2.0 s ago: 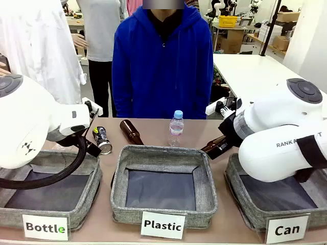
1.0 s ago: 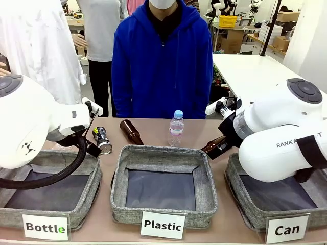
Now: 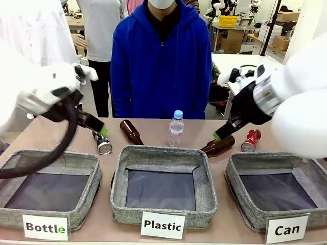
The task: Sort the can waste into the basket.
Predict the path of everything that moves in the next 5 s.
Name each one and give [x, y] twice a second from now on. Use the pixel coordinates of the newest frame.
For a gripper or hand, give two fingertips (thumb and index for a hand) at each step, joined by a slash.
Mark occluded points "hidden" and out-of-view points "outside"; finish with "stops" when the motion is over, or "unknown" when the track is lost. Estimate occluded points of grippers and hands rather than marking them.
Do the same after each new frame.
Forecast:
brown glass bottle: [217, 146] [217, 146] [217, 146] [217, 146] [217, 146] [216, 144] [208, 92] [165, 99] [114, 123] [74, 170] [71, 184]
hand on the left: outside outside outside outside outside outside [147, 97]/[148, 102] [133, 107]/[126, 112] [115, 120]/[99, 125] [87, 160]/[64, 167] [88, 151]/[73, 160]
hand on the right: outside outside outside outside [207, 119]/[210, 124] [213, 135]/[222, 144] [200, 89]/[203, 103] [182, 80]/[180, 91] [163, 83]/[157, 91] [161, 83]/[155, 91] [159, 84]/[154, 93]
robot's left gripper: [107, 134]/[87, 125] [37, 107]/[28, 106] outside outside outside outside [71, 124]/[57, 129] [82, 122]/[66, 126] [83, 113]/[68, 119] outside outside
robot's right gripper: [233, 123]/[215, 136] [277, 124]/[262, 123] outside outside outside stops

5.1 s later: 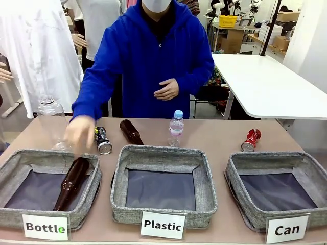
small plastic bottle with blue cap: [176, 129] [176, 129] [176, 129] [176, 129] [176, 129] [176, 129] [180, 127] [179, 147] [168, 177] [167, 182] [168, 181]
hand on the left: [89, 147]/[77, 156] [132, 97]/[130, 103] outside outside outside outside outside outside outside outside outside
hand on the right: [159, 84]/[154, 93] [151, 88]/[147, 96] [147, 88]/[143, 94] [155, 91]/[152, 99] [173, 106]/[179, 116] [175, 120]/[182, 130] [175, 124]/[183, 132] [179, 141]/[181, 154] [174, 157]/[174, 166] [180, 135]/[184, 139] [188, 118]/[193, 120]
robot's left gripper: outside outside [36, 117]/[20, 121] [81, 130]/[58, 129] [87, 137]/[59, 140] [112, 132]/[82, 137] [108, 125]/[81, 129] [108, 129]/[80, 134] [113, 115]/[92, 127] [114, 122]/[92, 133] [114, 131]/[92, 138]

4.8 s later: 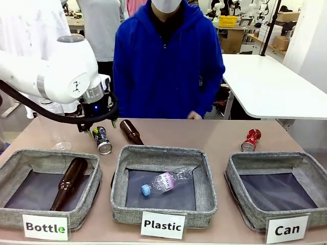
small plastic bottle with blue cap: [168, 181] [168, 181] [168, 181] [168, 181] [168, 181] [168, 181] [168, 181] [168, 181] [168, 181] [168, 181] [169, 188]
large clear plastic bottle: [54, 125] [54, 125] [54, 125] [54, 125] [54, 125] [54, 125] [54, 125] [75, 115] [97, 105] [134, 114] [167, 149]
crushed black can: [102, 140] [102, 140] [102, 140] [103, 140] [104, 139] [104, 124] [87, 129] [65, 136] [42, 144] [28, 149] hidden
hand on the left: outside outside outside outside outside outside [103, 111]/[95, 114] [109, 111]/[96, 114] [116, 111]/[96, 113] [138, 122]/[121, 127] [163, 156]/[153, 164]
robot's left gripper: [115, 127]/[92, 135] [112, 133]/[92, 140] [116, 135]/[95, 142] [105, 140]/[100, 141] [107, 139]/[100, 141] [108, 122]/[100, 124] [94, 131]/[85, 131] [51, 162]/[47, 158] [53, 162]/[51, 157] [22, 150]/[31, 142] outside

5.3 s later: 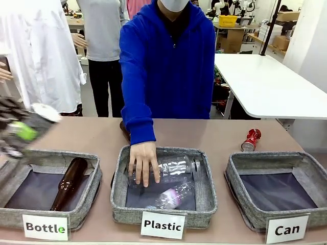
brown glass bottle: [132, 134] [132, 134] [132, 134] [132, 134] [132, 134] [132, 134] [132, 134] [132, 134] [132, 134] [88, 138] [46, 180]
crushed black can: [28, 131] [69, 133] [14, 128] [78, 130] [180, 126] [217, 134] [244, 139] [271, 145] [298, 150] [298, 162] [304, 190]
hand on the left: [158, 182]/[146, 186] [160, 119]/[159, 127] [139, 107]/[137, 112] outside outside outside outside outside [139, 137]/[131, 143] [95, 138]/[83, 144] [59, 175]/[35, 188]
robot's left gripper: [28, 135]/[36, 130] [69, 137]/[73, 131] [1, 139]/[9, 133] [75, 133]/[78, 127] [193, 134]/[191, 128] [224, 139]/[220, 133] [263, 128]/[257, 122] [296, 148]/[288, 140] [306, 155]/[298, 148] [309, 155]/[295, 142] [312, 155]/[291, 136]

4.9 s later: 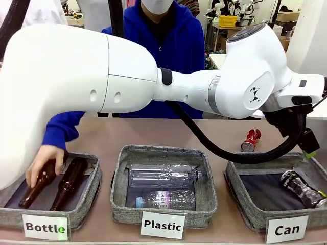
brown glass bottle: [43, 178] [52, 185] stops
hand on the left: [58, 174]/[33, 187] [73, 165]/[57, 176] [118, 107]/[113, 110] outside outside outside outside outside outside outside outside
robot's left gripper: [312, 156]/[291, 136] [305, 152]/[285, 133] [242, 150]/[233, 132] [210, 129]/[199, 117] [89, 116]/[90, 130] [18, 112]/[28, 137] [14, 118]/[22, 144] stops
robot's right gripper: outside outside outside outside [281, 131]/[286, 102] [275, 144]/[277, 115] [299, 152]/[300, 125] [294, 149]/[296, 122] [299, 154]/[287, 133] [312, 132]/[283, 124] [313, 132]/[283, 124]

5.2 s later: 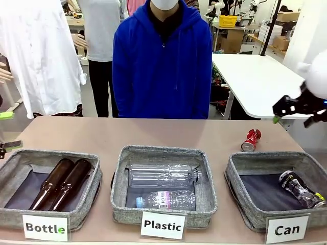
crushed red can: [251, 141] [251, 141] [251, 141] [251, 141] [251, 141] [251, 141] [251, 141] [258, 132] [264, 123] [292, 145] [312, 162]
robot's right gripper: [302, 126]/[273, 121] [278, 131]/[255, 132] [270, 135]/[248, 135] [269, 137]/[247, 128] [265, 142]/[244, 133] [262, 149]/[246, 144] [257, 147]/[248, 144] [257, 147]/[250, 144] [263, 132]/[256, 130] [288, 137]/[281, 138] outside

